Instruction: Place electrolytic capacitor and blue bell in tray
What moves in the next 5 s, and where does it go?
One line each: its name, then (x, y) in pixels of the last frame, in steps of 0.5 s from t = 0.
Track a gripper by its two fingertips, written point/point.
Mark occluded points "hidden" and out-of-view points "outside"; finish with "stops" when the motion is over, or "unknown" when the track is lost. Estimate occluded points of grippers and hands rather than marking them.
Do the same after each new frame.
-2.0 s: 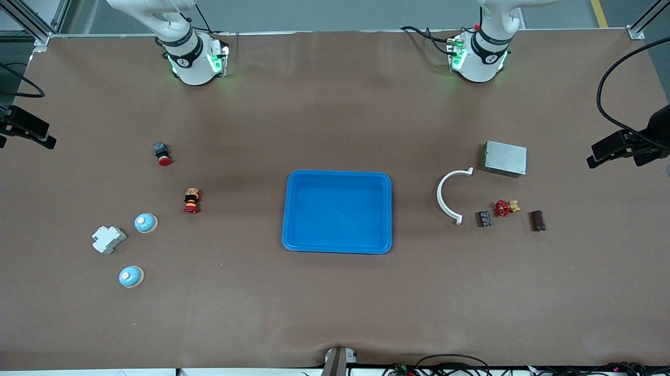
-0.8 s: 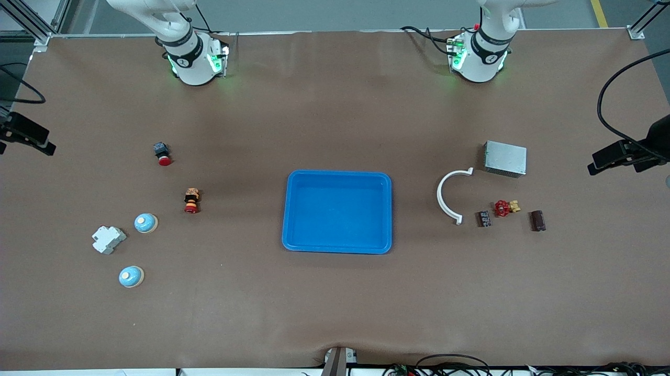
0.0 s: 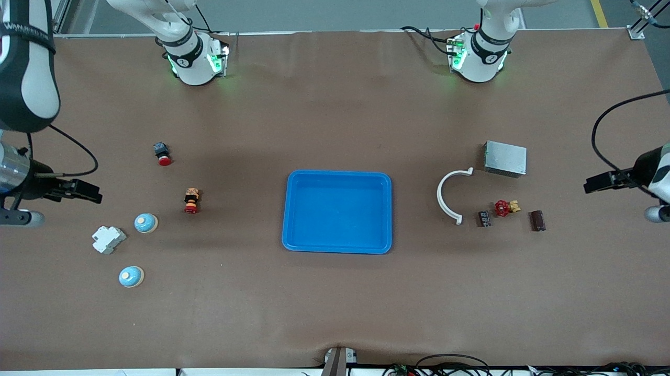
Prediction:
blue bell: (131, 277) (131, 277) (131, 277) (131, 277) (131, 277) (131, 277) (131, 277) (139, 275) (175, 266) (241, 228) (294, 203)
robot's left gripper: (586, 190)/(625, 185) (565, 214)/(600, 209) (537, 228)/(568, 224) (532, 226)/(560, 221) (528, 227)/(555, 222) (529, 227)/(556, 221) (526, 226)/(552, 221) (524, 226)/(550, 221) (525, 225)/(545, 221) (530, 225)/(540, 223) (538, 231)/(548, 228)
robot's right gripper: (62, 198)/(99, 200) (73, 226)/(107, 228) (92, 250)/(124, 251) (95, 270)/(125, 270) (105, 275)/(134, 275) (110, 276)/(139, 276) (112, 276)/(140, 276) (127, 279)/(146, 278) (166, 264)/(186, 266) (232, 222)/(252, 228) (284, 198)/(302, 206)

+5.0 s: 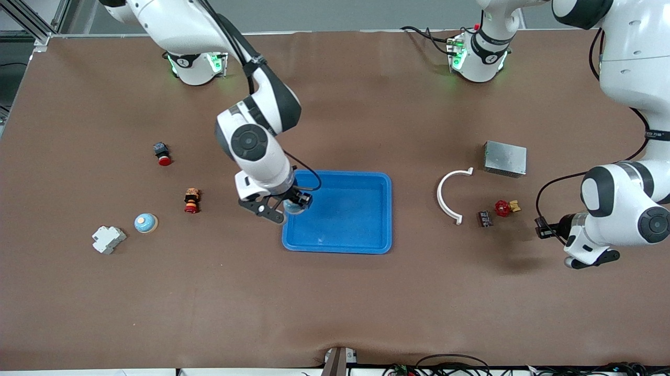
blue bell: (295, 203) (304, 196) (312, 191) stops
dark brown electrolytic capacitor: (542, 227) (505, 221) (466, 216) (417, 215) (390, 208) (372, 203) hidden hidden hidden hidden (373, 192)
robot's left gripper: (538, 231)/(548, 228) (507, 224)/(517, 219) (462, 220)/(471, 214) (416, 220)/(424, 212) (390, 211)/(398, 204) (371, 206)/(379, 199) (365, 202)/(373, 195) (367, 201)/(374, 194) (368, 200)/(374, 193) (365, 204)/(379, 191) (376, 204)/(397, 185)
robot's right gripper: (285, 197)/(303, 205) (305, 186)/(322, 194) (303, 186)/(319, 193) (305, 191)/(320, 198) (302, 189)/(324, 200) (288, 192)/(315, 201) (199, 226)/(232, 229) (115, 243)/(149, 240) (106, 239)/(137, 234) (124, 229)/(152, 225) (132, 222)/(159, 218)

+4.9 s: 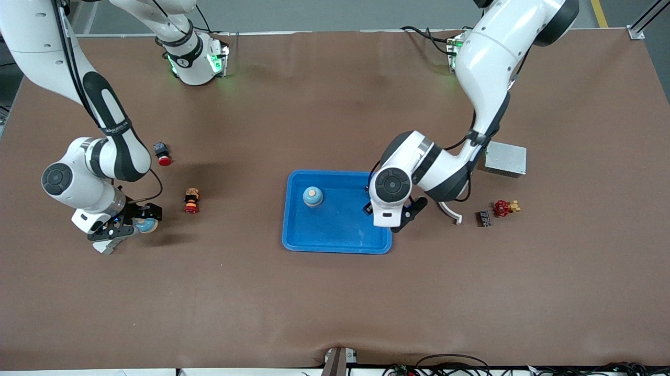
blue bell: (146, 222) (146, 222) (147, 222) (154, 220) (185, 218) (239, 219) (294, 219) (305, 225) stops
robot's left gripper: (372, 206)/(393, 186) (420, 200)/(448, 184) (487, 213)/(519, 202) (505, 235)/(535, 226) (493, 242)/(523, 234) (479, 234)/(508, 228) (474, 229)/(501, 222) (472, 227)/(498, 220) (469, 223)/(495, 217) stops
robot's right gripper: (131, 222)/(158, 218) (132, 221)/(158, 217) (134, 221)/(155, 218) (139, 222)/(157, 219) (168, 209)/(188, 209) (243, 193)/(263, 199) (288, 208)/(306, 215) (297, 217)/(314, 225) stops

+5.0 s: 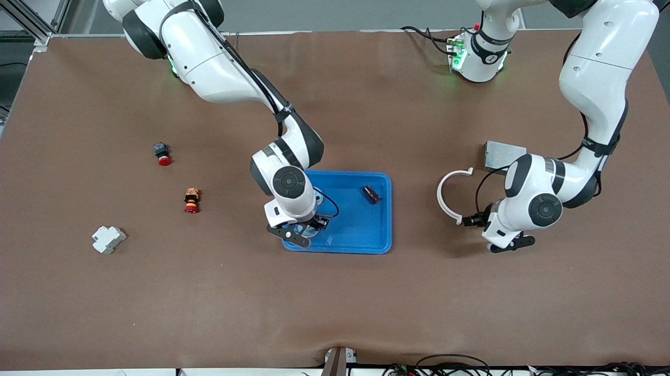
black electrolytic capacitor: (484, 219) (476, 220) (476, 224) (465, 233) (443, 238) (412, 234) (382, 230) (367, 232) stops
robot's left gripper: (468, 221)/(492, 215) (474, 220)/(484, 217) (475, 223)/(484, 220) (470, 235)/(478, 230) (440, 240)/(447, 233) (409, 235)/(416, 227) (381, 231)/(388, 224) (367, 236)/(374, 229) (363, 233)/(370, 226) stops
robot's right gripper: (300, 220)/(317, 227) (301, 220)/(317, 227) (299, 219)/(324, 229) (295, 218)/(321, 228) (260, 227)/(289, 236) (179, 236)/(214, 236) (84, 236)/(125, 228) (43, 197)/(88, 192) (15, 167)/(62, 166) (15, 148)/(61, 148) (20, 147)/(64, 147)

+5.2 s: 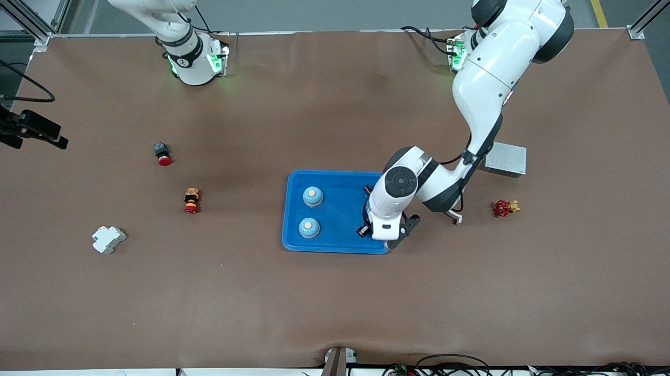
robot's left gripper: (365, 232)/(371, 225) (362, 236)/(376, 222) (366, 240)/(385, 220) (393, 239)/(413, 216) (444, 241)/(467, 220) (495, 250)/(522, 234) (536, 256)/(564, 243) (548, 261)/(575, 249) (554, 262)/(583, 253) (572, 256)/(605, 249) (610, 231)/(638, 218)

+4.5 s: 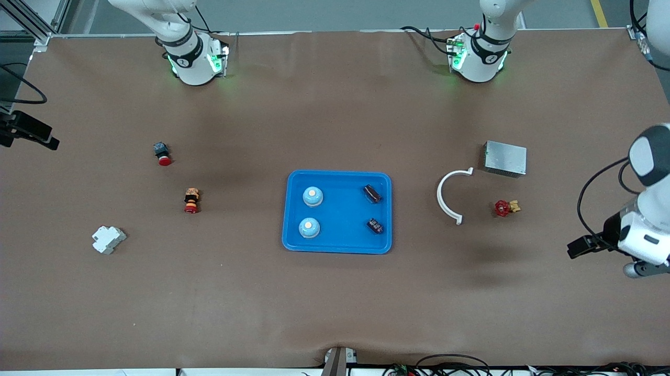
robot's left gripper: (572, 256)/(606, 248) (611, 231)/(638, 218) (627, 220)/(658, 207) (633, 217)/(665, 205) (598, 213)/(635, 203) (588, 214)/(626, 204) (586, 210)/(624, 201) (588, 192)/(628, 183) (588, 191)/(628, 182) (608, 176)/(652, 169) (600, 160)/(644, 154)

